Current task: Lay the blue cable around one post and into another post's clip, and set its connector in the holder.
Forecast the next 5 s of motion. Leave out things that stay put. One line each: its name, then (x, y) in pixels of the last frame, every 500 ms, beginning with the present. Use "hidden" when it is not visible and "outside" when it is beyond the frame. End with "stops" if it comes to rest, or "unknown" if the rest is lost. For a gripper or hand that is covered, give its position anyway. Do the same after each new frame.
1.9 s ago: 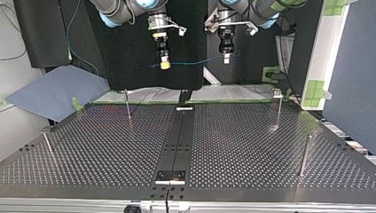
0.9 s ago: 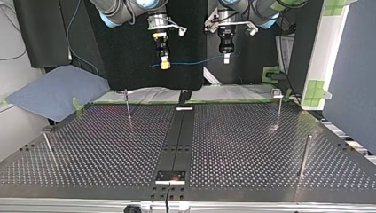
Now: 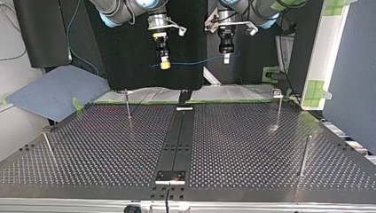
blue cable: (198, 62) (198, 62) (198, 62) (198, 62) (198, 62) (198, 62) (198, 62) (199, 62) (201, 62) (203, 62) (205, 70)
robot's left gripper: (226, 62) (226, 62) (226, 62) (226, 62) (226, 62) (226, 62) (226, 62) (226, 62) (232, 59) (231, 58) (231, 74)
robot's right gripper: (165, 64) (165, 64) (165, 64) (165, 64) (165, 64) (165, 64) (165, 65) (165, 64) (174, 53) (174, 55) (173, 67)

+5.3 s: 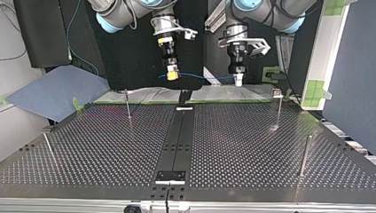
blue cable: (207, 78) (217, 86) (226, 95) (239, 104) (253, 113) (267, 122) (279, 134) (277, 139) (270, 144) (263, 148) (254, 144)
robot's left gripper: (238, 84) (255, 93) (276, 103) (302, 114) (330, 130) (353, 144) outside (374, 181) (374, 189) (356, 175) (336, 156)
robot's right gripper: (173, 75) (174, 84) (177, 93) (187, 104) (191, 114) (198, 119) (203, 128) (201, 139) (191, 143) (184, 141) (182, 131)

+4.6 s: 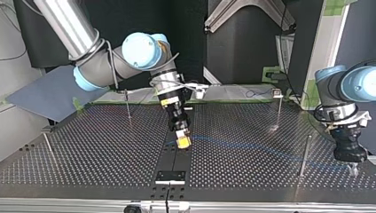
blue cable: (262, 149) (252, 143) (244, 138) (238, 136) (233, 133) (229, 131) (220, 132) (210, 130) (205, 122) (205, 110) (207, 103)
robot's left gripper: (354, 171) (328, 153) (318, 150) (311, 148) (302, 147) (298, 143) (299, 143) (299, 143) (300, 145) (296, 144) (295, 143)
robot's right gripper: (184, 139) (181, 131) (171, 132) (167, 123) (164, 118) (156, 112) (132, 108) (112, 99) (92, 86) (84, 69) (87, 57)

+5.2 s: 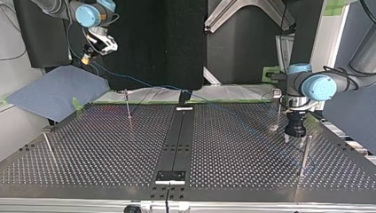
blue cable: (208, 102) (210, 102) (211, 105) (215, 102) (214, 106) (213, 109) (213, 107) (214, 104) (214, 102) (215, 101) (215, 99)
robot's left gripper: (295, 143) (292, 143) (290, 143) (290, 142) (290, 141) (290, 141) (290, 141) (290, 141) (288, 139) (296, 136) (316, 135)
robot's right gripper: (88, 59) (93, 69) (98, 78) (108, 73) (107, 69) (98, 62) (94, 61) (96, 66) (95, 73) stops

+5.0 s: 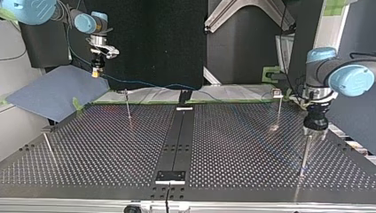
robot's left gripper: (316, 135) (363, 149) (361, 172) outside (347, 165) (322, 142) (308, 132) (314, 131) (316, 127) stops

